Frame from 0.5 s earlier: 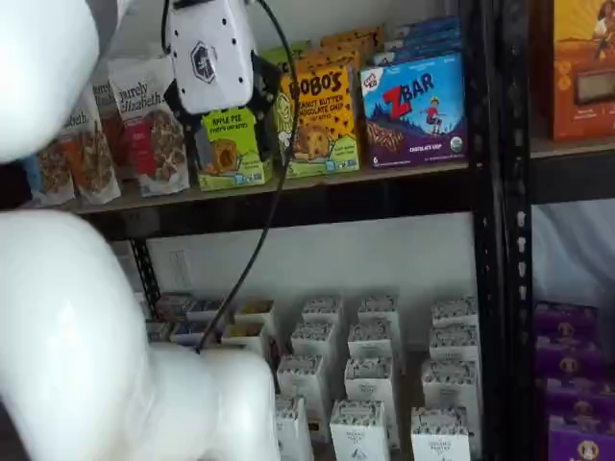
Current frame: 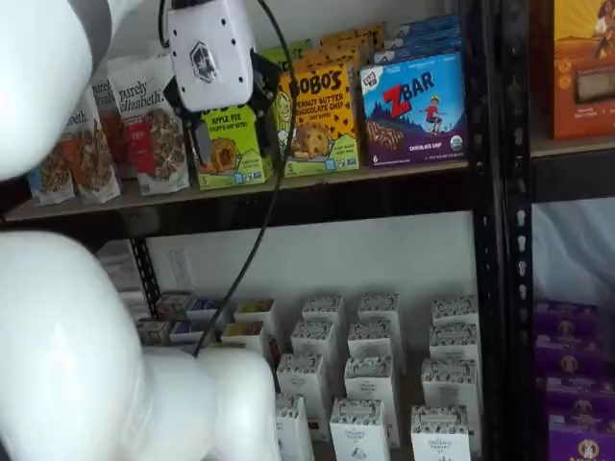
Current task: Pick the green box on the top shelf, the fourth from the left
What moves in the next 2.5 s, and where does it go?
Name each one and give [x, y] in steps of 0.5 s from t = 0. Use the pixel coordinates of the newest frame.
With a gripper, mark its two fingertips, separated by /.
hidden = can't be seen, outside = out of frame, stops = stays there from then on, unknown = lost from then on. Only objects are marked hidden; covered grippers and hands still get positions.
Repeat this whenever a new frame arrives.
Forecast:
white gripper with black fingers: [204, 162]/[265, 157] [200, 156]/[256, 152] [192, 150]/[245, 145] [188, 139]/[239, 135] [193, 129]/[241, 124] [198, 122]/[244, 117]

